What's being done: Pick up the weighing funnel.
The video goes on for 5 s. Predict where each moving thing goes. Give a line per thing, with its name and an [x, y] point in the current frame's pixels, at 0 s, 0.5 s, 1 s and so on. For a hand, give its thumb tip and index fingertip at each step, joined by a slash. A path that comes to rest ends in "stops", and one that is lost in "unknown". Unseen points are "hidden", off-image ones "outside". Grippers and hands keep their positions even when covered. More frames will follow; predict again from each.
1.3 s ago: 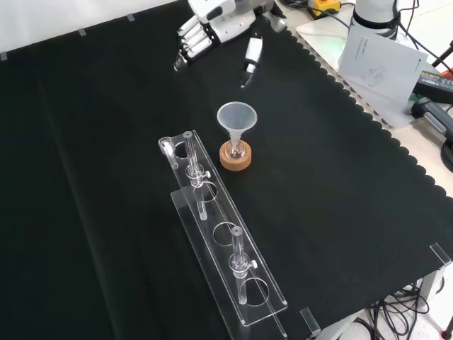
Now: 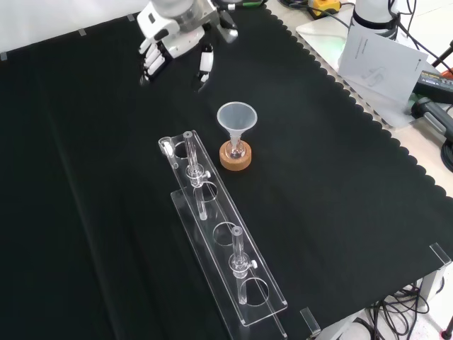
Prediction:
white five-fingered robot hand: [196, 90]/[143, 82] [195, 107]/[144, 106] [194, 125]/[145, 129] [197, 134]/[149, 141] [198, 139]/[150, 146] [196, 140]/[149, 148] [192, 140]/[148, 149] [192, 141]/[152, 149] [192, 142]/[155, 148] [192, 141]/[158, 148] [192, 141]/[160, 147]

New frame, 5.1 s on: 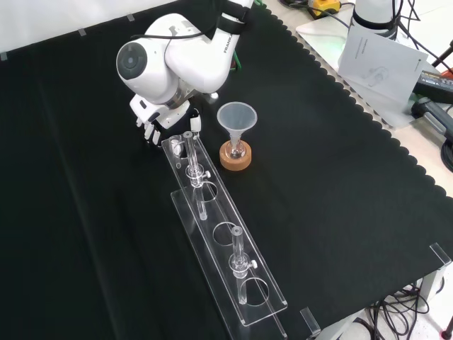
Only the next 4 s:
small glass weighing funnel: [176, 149] [176, 149] [176, 149] [176, 149] [176, 149] [175, 149] [173, 132] [172, 111] [170, 91]
white five-fingered robot hand: [192, 141]/[161, 147] [192, 141]/[159, 148] [192, 141]/[157, 149] [194, 143]/[157, 151] [195, 144]/[158, 152] [192, 144]/[162, 149] [191, 130]/[161, 132] [189, 112]/[159, 110] [188, 95]/[157, 89]

